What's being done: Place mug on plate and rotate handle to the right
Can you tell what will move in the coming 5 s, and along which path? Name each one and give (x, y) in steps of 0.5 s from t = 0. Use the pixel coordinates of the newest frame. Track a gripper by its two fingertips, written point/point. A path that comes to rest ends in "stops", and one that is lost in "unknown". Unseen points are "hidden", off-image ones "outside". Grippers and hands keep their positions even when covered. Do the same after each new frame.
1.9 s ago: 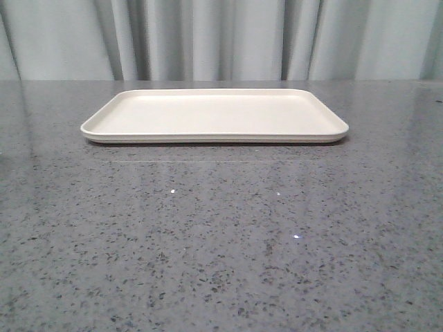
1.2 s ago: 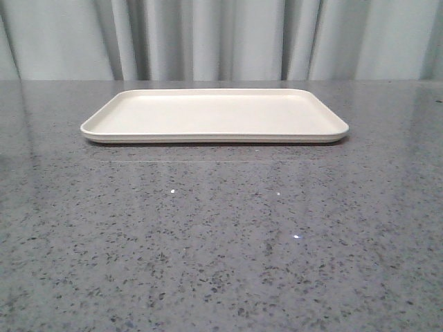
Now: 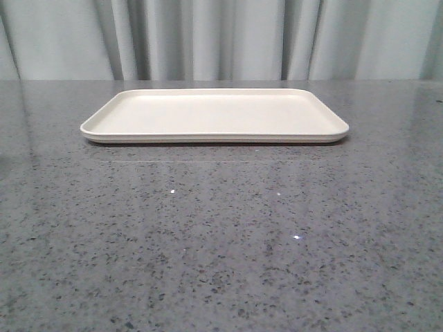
white smiley mug with black handle: hidden hidden hidden hidden hidden hidden (26, 64) (144, 67) (204, 75) (205, 87) (206, 89)
left gripper: outside outside outside outside outside outside outside (167, 51)/(178, 49) (167, 58)/(181, 56) (165, 71)/(186, 69) outside

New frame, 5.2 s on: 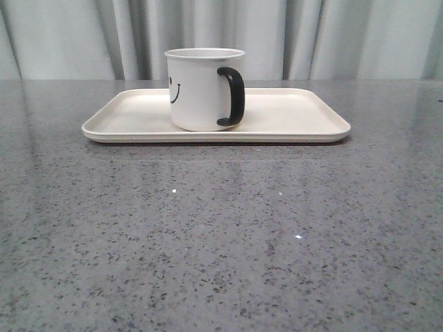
white smiley mug with black handle: (206, 89) (206, 89) (206, 89) (206, 89) (206, 89) (206, 89) (209, 85) (217, 72) (224, 76) (220, 77) (219, 82)
right gripper: outside outside outside outside outside (223, 70)/(259, 71) (235, 65)/(242, 65) (234, 49)/(241, 48) (224, 52)/(231, 50) (215, 53)/(222, 51) (213, 55)/(219, 54)

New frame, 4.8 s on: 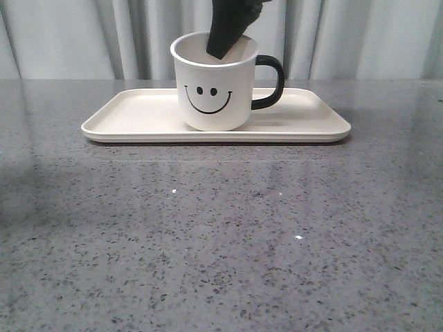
white smiley mug with black handle: (219, 81) (219, 83) (216, 86) (211, 89) stops

